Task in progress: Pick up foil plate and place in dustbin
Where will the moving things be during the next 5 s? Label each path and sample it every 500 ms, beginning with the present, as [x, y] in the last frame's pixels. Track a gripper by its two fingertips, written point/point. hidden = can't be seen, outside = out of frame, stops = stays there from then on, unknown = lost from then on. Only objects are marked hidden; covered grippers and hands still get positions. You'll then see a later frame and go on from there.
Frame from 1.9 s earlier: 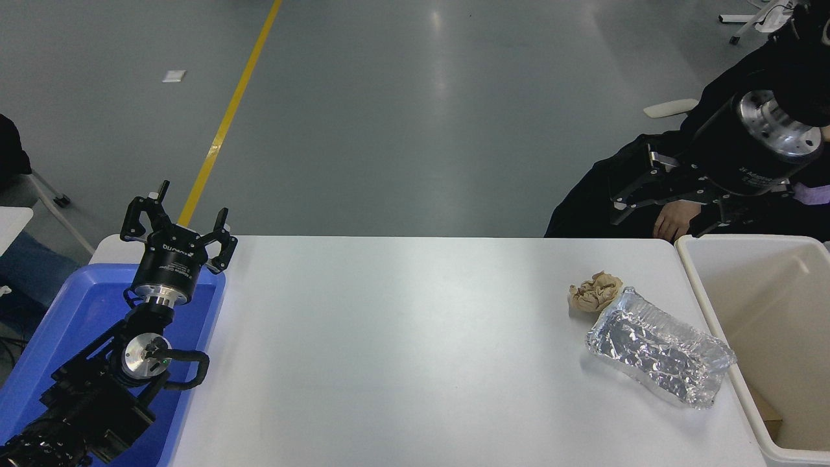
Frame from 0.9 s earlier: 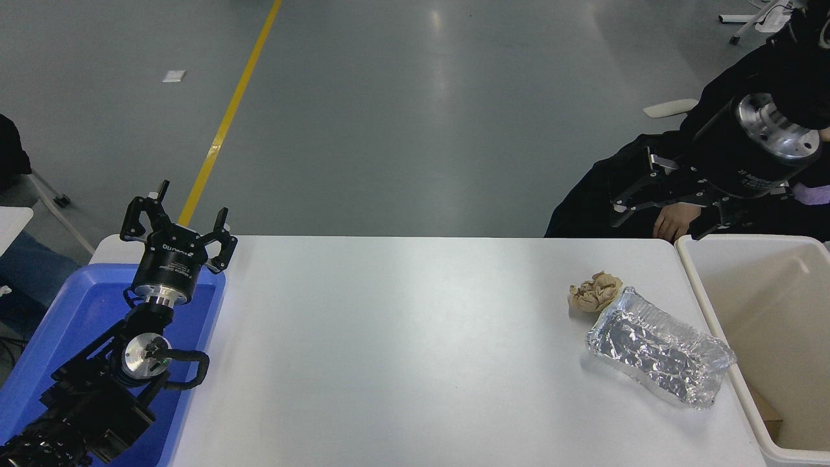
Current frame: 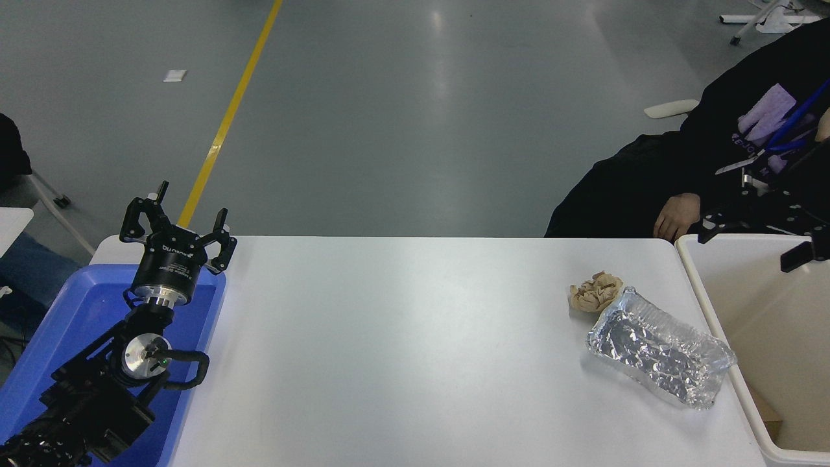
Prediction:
robot's right gripper: [726, 245]/[806, 274] [780, 297]/outside [710, 359]/[772, 381] [694, 366]/[750, 395] [699, 371]/[734, 391] [701, 375]/[727, 390] [701, 378]/[723, 390] [704, 381]/[718, 390] [708, 386]/[713, 389] [709, 394]/[709, 394] [710, 403]/[710, 403]

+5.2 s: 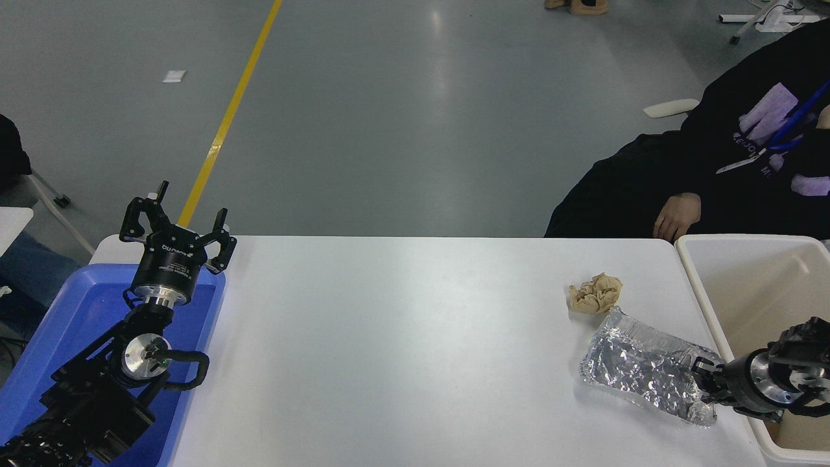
crinkled aluminium foil plate: [652, 367] [654, 362] [668, 329] [718, 176] [740, 122] [758, 166] [779, 264] [792, 304] [801, 311] [808, 314] hidden
robot's right gripper: [711, 402]/[711, 402] [712, 402]/[712, 402] [735, 363]/[735, 363] [806, 187]/[806, 187] outside outside outside outside outside outside outside

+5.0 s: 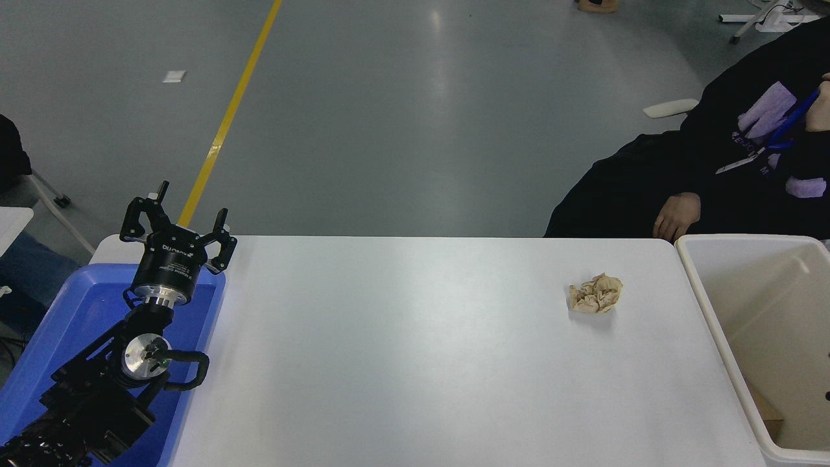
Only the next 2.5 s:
robot's right gripper: outside outside [814, 334]/outside [695, 343]/[769, 356] [677, 199]/[767, 197] [666, 202]/[755, 197]

